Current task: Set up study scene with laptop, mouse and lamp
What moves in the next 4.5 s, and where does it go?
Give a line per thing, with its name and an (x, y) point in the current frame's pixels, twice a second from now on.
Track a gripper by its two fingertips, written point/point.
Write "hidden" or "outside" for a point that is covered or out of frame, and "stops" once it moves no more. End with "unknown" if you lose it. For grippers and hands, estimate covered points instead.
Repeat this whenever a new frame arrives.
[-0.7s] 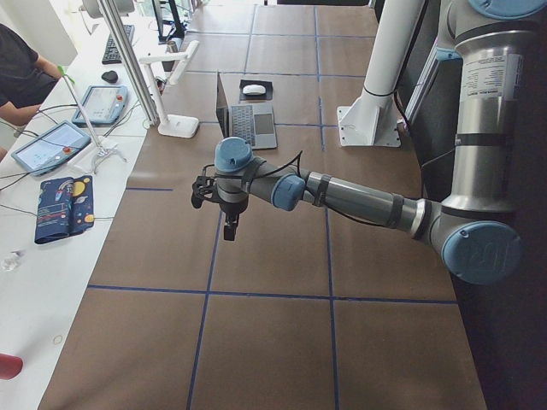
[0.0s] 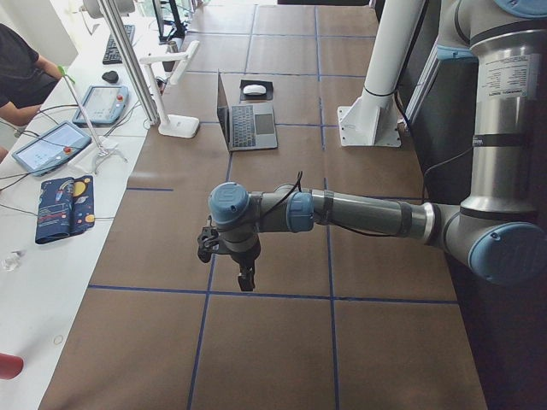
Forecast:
robot's left gripper: (252, 287)/(254, 257) (259, 309)/(259, 278) (257, 316)/(257, 285) (250, 309)/(252, 277) (246, 307)/(251, 275) stops

